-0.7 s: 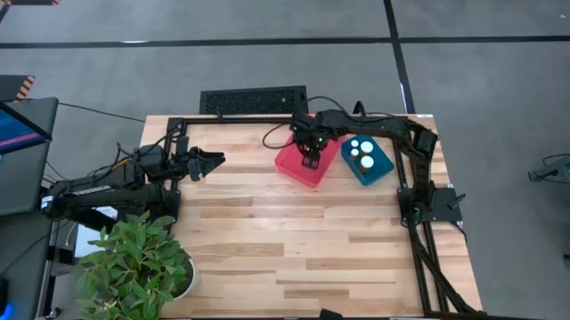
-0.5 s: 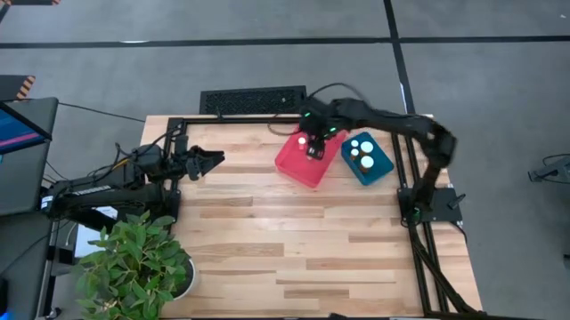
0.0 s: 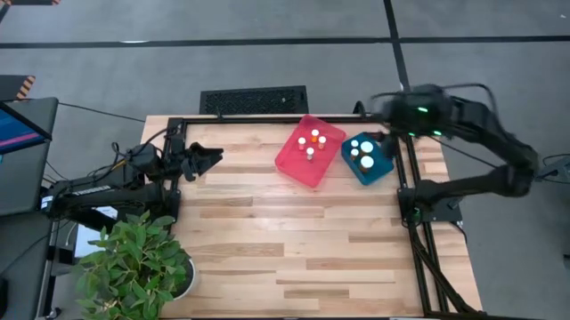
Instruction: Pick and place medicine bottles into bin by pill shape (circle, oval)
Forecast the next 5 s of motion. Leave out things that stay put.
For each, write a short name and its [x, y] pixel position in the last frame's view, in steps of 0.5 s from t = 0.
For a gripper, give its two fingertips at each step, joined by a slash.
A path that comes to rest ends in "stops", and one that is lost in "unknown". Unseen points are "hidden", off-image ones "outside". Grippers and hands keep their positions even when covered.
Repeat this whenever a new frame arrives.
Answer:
robot's left gripper: [222, 150]/[221, 155] [224, 153]/[225, 159] [224, 151]/[228, 159] [225, 162]/[227, 172] [225, 175]/[222, 183] [222, 177]/[221, 184] [222, 183]/[218, 195] [222, 186]/[219, 201] stops
robot's right gripper: [359, 134]/[364, 119] [386, 156]/[390, 143] [372, 166]/[374, 155] [363, 182]/[361, 171] [359, 189]/[358, 178] [359, 189]/[358, 177] [356, 189]/[355, 177] [359, 199]/[356, 185] [360, 204]/[356, 189] stops

